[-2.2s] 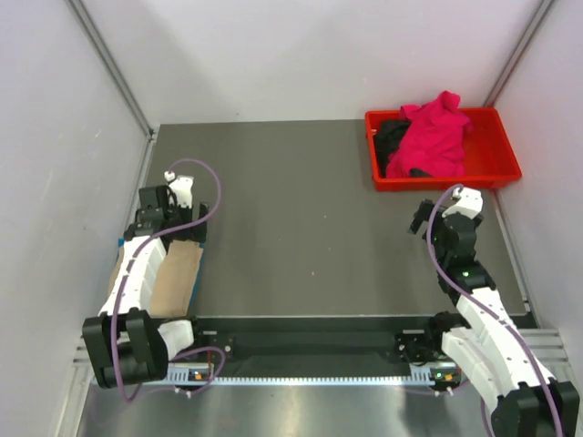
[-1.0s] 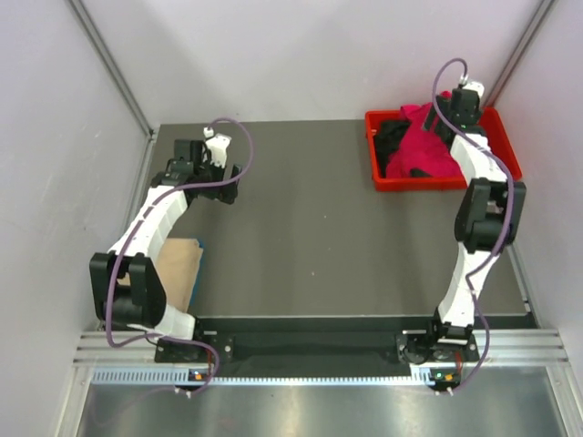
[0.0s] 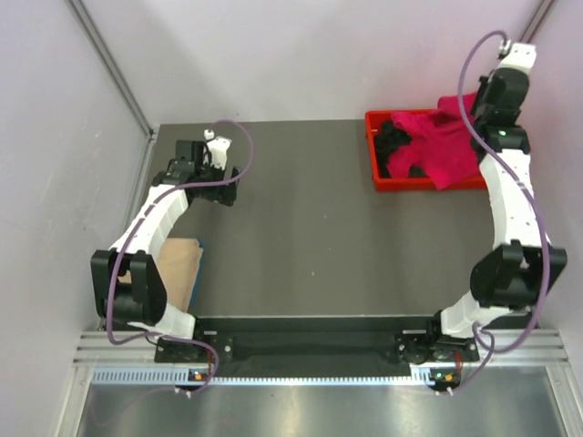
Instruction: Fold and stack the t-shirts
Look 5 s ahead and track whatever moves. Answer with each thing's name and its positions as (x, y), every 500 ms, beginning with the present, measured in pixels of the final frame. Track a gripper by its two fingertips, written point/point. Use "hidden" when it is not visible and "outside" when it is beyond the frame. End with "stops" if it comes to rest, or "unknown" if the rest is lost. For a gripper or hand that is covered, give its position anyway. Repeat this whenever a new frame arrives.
crimson t-shirt: (448, 138) (369, 143) (330, 190) (308, 220) (306, 221) (302, 221) (290, 212) (252, 184) (239, 170) (251, 157) (249, 182)
robot's left gripper: (208, 188)/(235, 197) (199, 181)/(228, 190) (185, 176)/(216, 184) (224, 201)/(246, 212) (259, 231)/(267, 237) (263, 239)/(263, 239) (229, 205)/(229, 205) (134, 126)/(134, 126) (115, 110)/(115, 110) (108, 88)/(108, 88) (142, 86)/(142, 86)
robot's right gripper: (489, 98)/(490, 98) (397, 76)/(398, 76) (340, 159)/(343, 158) (354, 185)/(370, 183) (325, 236)/(344, 230) (317, 233)/(331, 229) (319, 214)/(320, 214) (332, 144)/(332, 144) (345, 117)/(346, 117) (381, 90)/(381, 90) (372, 36)/(372, 36)

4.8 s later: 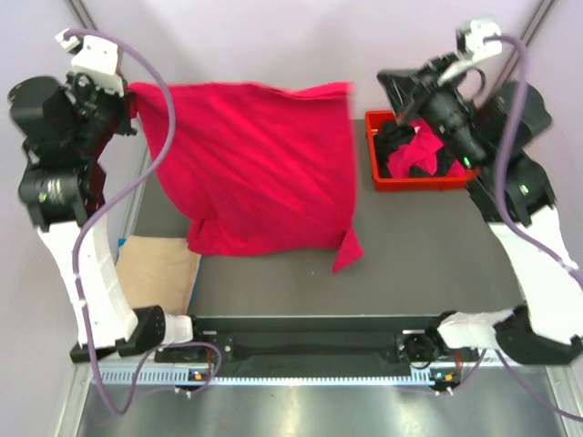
crimson t-shirt: (260, 166) (232, 206) (231, 208) (231, 208) (240, 218) (265, 234) (272, 236) (273, 235) (271, 224) (269, 153) (270, 116)
robot's left gripper: (131, 91)/(131, 91) (164, 96)/(164, 96) (180, 124)/(180, 124) (173, 126)/(173, 126) (156, 166)/(156, 166) (170, 227)/(179, 234) (270, 163)/(281, 173) (280, 192)/(287, 198) (277, 199)/(277, 199) (144, 74)/(144, 74) (144, 102)/(144, 102)
robot's right gripper: (380, 71)/(380, 71) (347, 69)/(347, 69) (296, 216)/(320, 210) (290, 247)/(296, 246) (314, 234)/(315, 234) (359, 241)/(359, 241) (365, 245)/(366, 245) (366, 246)/(366, 246) (368, 243)/(368, 243) (366, 86)/(366, 87) (377, 71)/(378, 71)

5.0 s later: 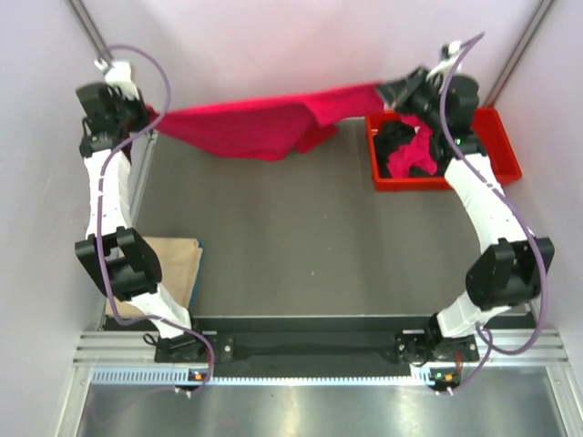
crimson t-shirt: (271, 119) (296, 201) (292, 215) (291, 206) (292, 202) (292, 201) stops
robot's left gripper: (149, 114)/(149, 114) (177, 215)/(177, 215) (185, 259)/(185, 259) (184, 238)/(184, 238) (184, 228)/(184, 228) (182, 217)/(188, 217) (166, 191)/(186, 190) (189, 184)/(189, 184) (199, 164)/(199, 164) (192, 166)/(205, 166) (188, 214)/(199, 217)
robot's right gripper: (377, 85)/(378, 85) (382, 237)/(383, 237) (384, 264)/(385, 264) (370, 206)/(370, 206) (368, 195)/(368, 195) (364, 192)/(377, 193) (380, 217)/(396, 219) (382, 227)/(383, 227) (387, 247)/(387, 247) stops

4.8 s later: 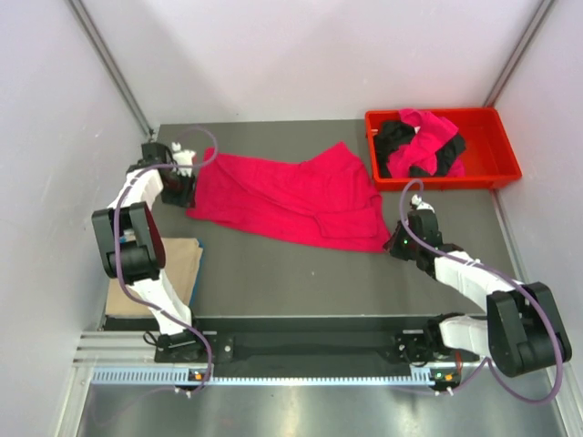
crimson t-shirt: (295, 198) (296, 198) (294, 203) (295, 208) (295, 209) (295, 210) (295, 210) (295, 210) (295, 212) (291, 221) (290, 225)
robot's left gripper: (184, 205)/(195, 207) (196, 218)/(196, 218) (177, 228)/(177, 228) (176, 238)/(182, 240) (162, 188)/(182, 191) (185, 160)/(204, 158) (194, 163)/(213, 159) (212, 162)/(212, 162) (208, 168)/(208, 168) (198, 176)/(198, 176) (196, 190)/(196, 190)
robot's right gripper: (386, 246)/(386, 246) (386, 246)/(386, 246) (388, 248)/(388, 248) (388, 255)/(388, 256) (382, 206)/(399, 208) (343, 145)/(354, 144) (337, 152)/(351, 151) (342, 153)/(344, 153) (347, 159)/(347, 159) (365, 175)/(366, 175) (361, 223)/(361, 223)

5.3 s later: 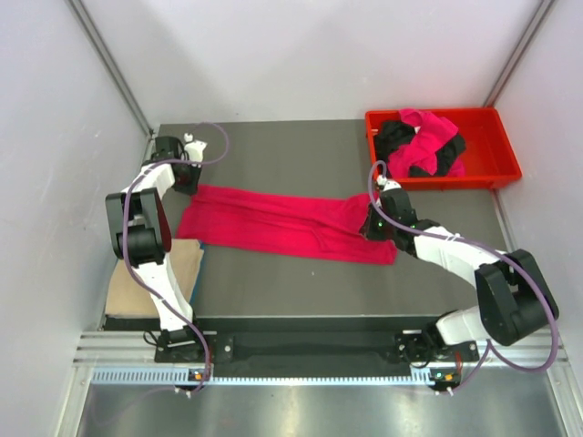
robot's left gripper: (196, 192)/(197, 192) (185, 184)/(194, 187) (187, 181)/(202, 186) (198, 183)/(204, 184) (214, 209)/(214, 209) (233, 235)/(233, 235) (260, 267)/(260, 267) (277, 291)/(277, 291) (261, 287)/(264, 296) (248, 272)/(252, 284) (257, 269)/(262, 281)
robot's right gripper: (361, 230)/(361, 230) (361, 233)/(364, 233) (365, 230)/(383, 233) (377, 253)/(386, 255) (369, 233)/(369, 233) (345, 193)/(345, 193) (330, 161)/(330, 161) (321, 147)/(321, 147) (317, 138)/(326, 142) (327, 127)/(346, 130) (327, 283)/(342, 282)

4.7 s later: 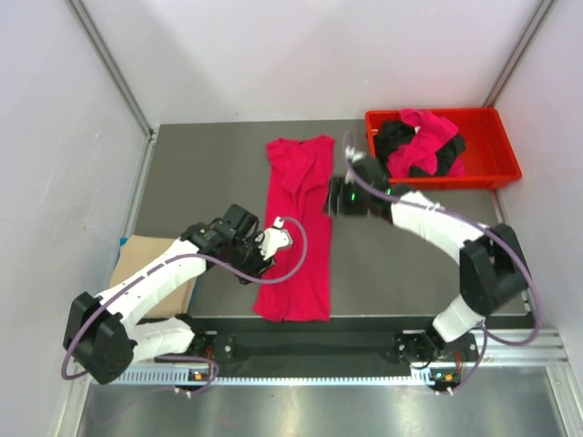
crimson t-shirt: (299, 229) (299, 229) (300, 233) (300, 233) (300, 233) (300, 233) (300, 232) (300, 218) (300, 204) (300, 199) (300, 198)
robot's left gripper: (255, 269)/(260, 280) (258, 266)/(263, 278) (262, 265)/(266, 277) (267, 304)/(263, 317) (264, 308)/(258, 320) (264, 317)/(264, 317) (268, 313)/(268, 313) (264, 265)/(264, 265) (266, 216)/(266, 216) (270, 201)/(270, 201) (255, 175)/(264, 183)
robot's right gripper: (324, 211)/(342, 211) (320, 302)/(329, 303) (328, 310)/(328, 310) (325, 310)/(336, 312) (330, 325)/(340, 327) (327, 324)/(337, 326) (332, 320)/(332, 320) (330, 277)/(330, 277) (329, 227)/(330, 227) (332, 210)/(333, 211) (337, 192)/(346, 194)

